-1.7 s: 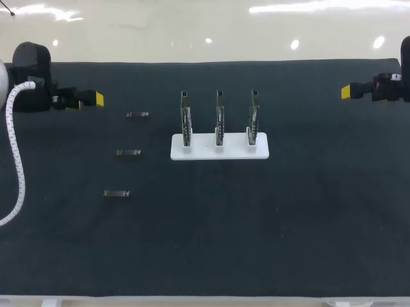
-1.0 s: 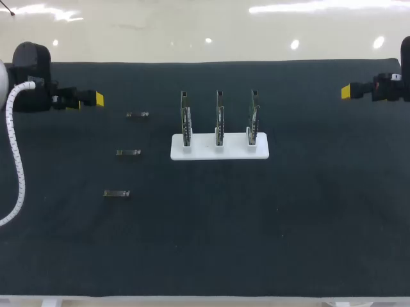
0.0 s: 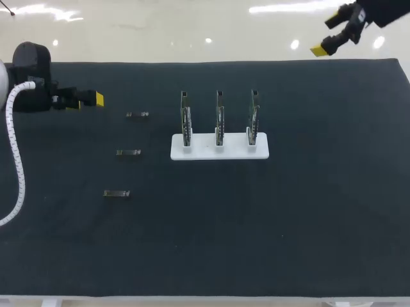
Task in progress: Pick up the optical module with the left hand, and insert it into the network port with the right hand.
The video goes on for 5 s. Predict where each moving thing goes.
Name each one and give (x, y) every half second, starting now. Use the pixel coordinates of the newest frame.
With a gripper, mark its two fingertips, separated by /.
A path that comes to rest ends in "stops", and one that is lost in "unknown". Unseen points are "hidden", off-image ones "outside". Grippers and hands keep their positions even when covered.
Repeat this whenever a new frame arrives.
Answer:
robot's left gripper: (75, 106)/(105, 102) (75, 106)/(105, 102) (75, 106)/(105, 102) (76, 112)/(104, 116) (81, 125)/(100, 148) (90, 123)/(101, 153) (93, 126)/(101, 157) (104, 142)/(100, 175) (112, 156)/(107, 188) (108, 167)/(101, 198) (107, 176)/(99, 208)
robot's right gripper: (315, 53)/(328, 27) (298, 66)/(296, 41) (279, 81)/(277, 58) (280, 86)/(279, 60) stops

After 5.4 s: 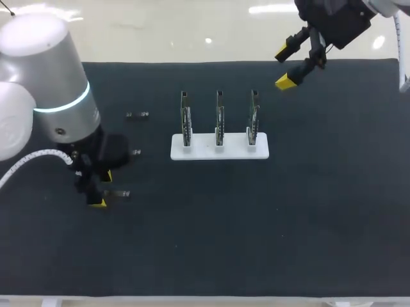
small metal optical module: (117, 193) (117, 193) (118, 182) (120, 172) (112, 141) (100, 115) (110, 103) (125, 96) (140, 88) (165, 81) (174, 79)
robot's left gripper: (108, 178)/(100, 209) (111, 178)/(105, 208) (110, 187)/(108, 201) (114, 176)/(112, 189) (104, 134)/(101, 146) (95, 112)/(91, 124) (94, 113)/(91, 126) (124, 97)/(121, 111) (144, 92)/(141, 105) (169, 84)/(168, 97) (185, 81)/(183, 94)

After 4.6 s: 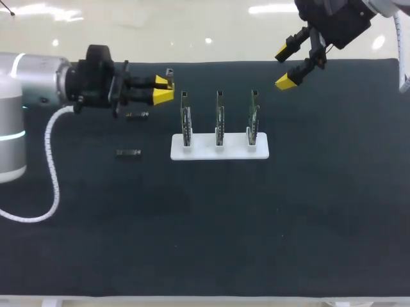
small metal optical module: (170, 79) (176, 78) (181, 77) stops
robot's left gripper: (174, 84)/(172, 97) (185, 81)/(183, 94) (185, 81)/(183, 94) (185, 81)/(183, 94) (185, 81)/(183, 94) (185, 81)/(183, 94) (185, 81)/(183, 94) (185, 81)/(183, 94) (185, 81)/(183, 94) (185, 81)/(183, 94) (185, 72)/(181, 103)
robot's right gripper: (280, 86)/(279, 61) (280, 86)/(279, 61) (279, 85)/(279, 60) (248, 83)/(246, 56) (213, 72)/(217, 47) (190, 81)/(196, 54) (182, 86)/(188, 58) (179, 85)/(184, 66) (178, 78)/(181, 69) (175, 75)/(176, 71) (175, 72)/(176, 68)

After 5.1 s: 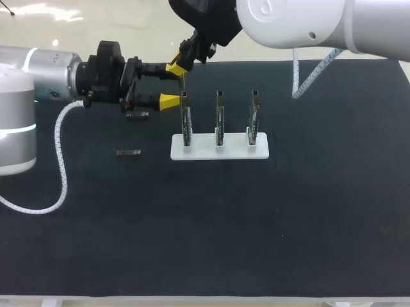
small metal optical module: (181, 78) (182, 76) (180, 75) (180, 75) (182, 78) (182, 80) (182, 82) (182, 85) (183, 88) (184, 91) (184, 91)
robot's left gripper: (183, 72)/(178, 102) (151, 76)/(146, 105) (117, 76)/(110, 106) (107, 77)/(100, 107) stops
robot's right gripper: (175, 71)/(176, 67) (176, 70)/(177, 65) (174, 68)/(175, 64) (175, 67)/(175, 63) (176, 72)/(177, 68) (176, 75)/(176, 71) (176, 76)/(176, 72) (176, 78)/(176, 74) (177, 81)/(177, 77) (178, 82)/(179, 74) (180, 80)/(182, 67)

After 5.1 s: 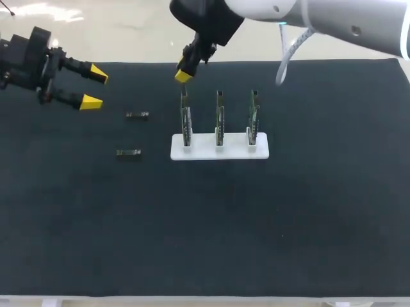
robot's left gripper: (107, 77)/(100, 107) (107, 77)/(100, 107) (107, 77)/(100, 107) (107, 77)/(100, 107) (107, 77)/(100, 107) (107, 77)/(100, 107) (107, 77)/(100, 107) (107, 77)/(100, 107) (107, 77)/(100, 107) (107, 77)/(100, 107) (116, 89)/(111, 119)
robot's right gripper: (180, 80)/(181, 70) (183, 80)/(183, 79) (184, 85)/(184, 84) (184, 89)/(184, 89) (184, 92)/(184, 91) (184, 88)/(184, 88) (202, 71)/(202, 70) (245, 62)/(245, 62) (279, 64)/(279, 64) (283, 72)/(281, 59) (284, 80)/(280, 52)

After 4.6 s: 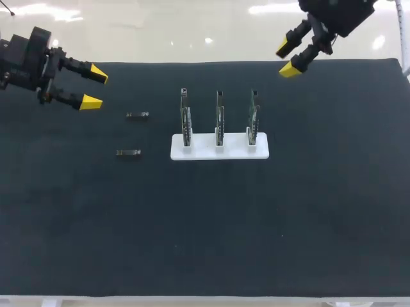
robot's left gripper: (107, 77)/(100, 107) (119, 92)/(116, 121) (117, 105)/(117, 135) (118, 109)/(116, 137) (117, 117)/(115, 143) (117, 126)/(114, 152) (119, 131)/(116, 157) (120, 133)/(117, 159) (122, 139)/(118, 166) (123, 140)/(119, 166) (123, 146)/(121, 161)

